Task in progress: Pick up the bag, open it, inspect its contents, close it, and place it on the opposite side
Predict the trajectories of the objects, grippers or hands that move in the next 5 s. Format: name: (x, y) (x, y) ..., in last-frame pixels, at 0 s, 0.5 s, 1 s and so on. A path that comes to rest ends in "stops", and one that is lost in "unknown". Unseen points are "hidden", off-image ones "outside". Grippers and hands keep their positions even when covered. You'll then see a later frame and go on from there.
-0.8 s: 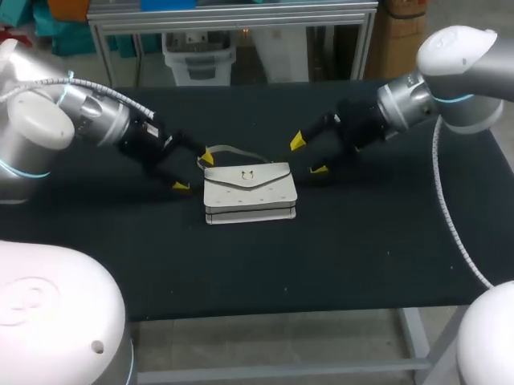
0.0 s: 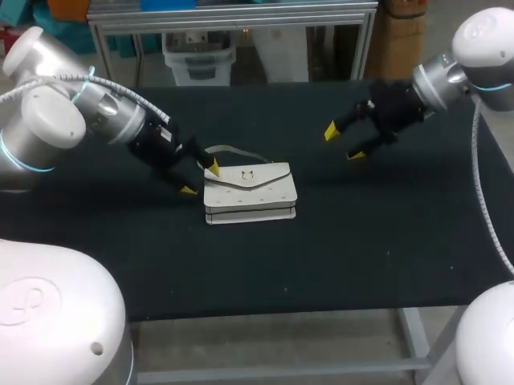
white handbag: (249, 191) (249, 191) (249, 191) (249, 190) (249, 190) (249, 190) (248, 190) (245, 190) (264, 180) (313, 156) (324, 152)
robot's left gripper: (203, 179) (207, 185) (211, 187) (209, 185) (189, 173) (163, 152) (153, 149) (147, 151) (147, 149) (150, 144) (151, 141)
robot's right gripper: (343, 145) (343, 145) (343, 145) (342, 146) (331, 160) (308, 179) (295, 176) (287, 177) (303, 168) (351, 142) (362, 136)

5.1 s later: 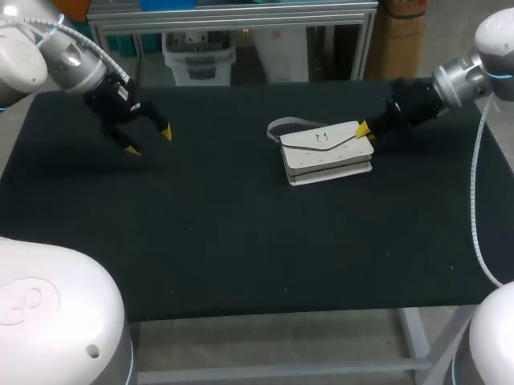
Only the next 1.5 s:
white handbag: (326, 152) (354, 137) (395, 121) (420, 111)
robot's left gripper: (151, 140) (133, 130) (118, 123) (110, 117)
robot's right gripper: (362, 135) (389, 121) (432, 108) (457, 99)

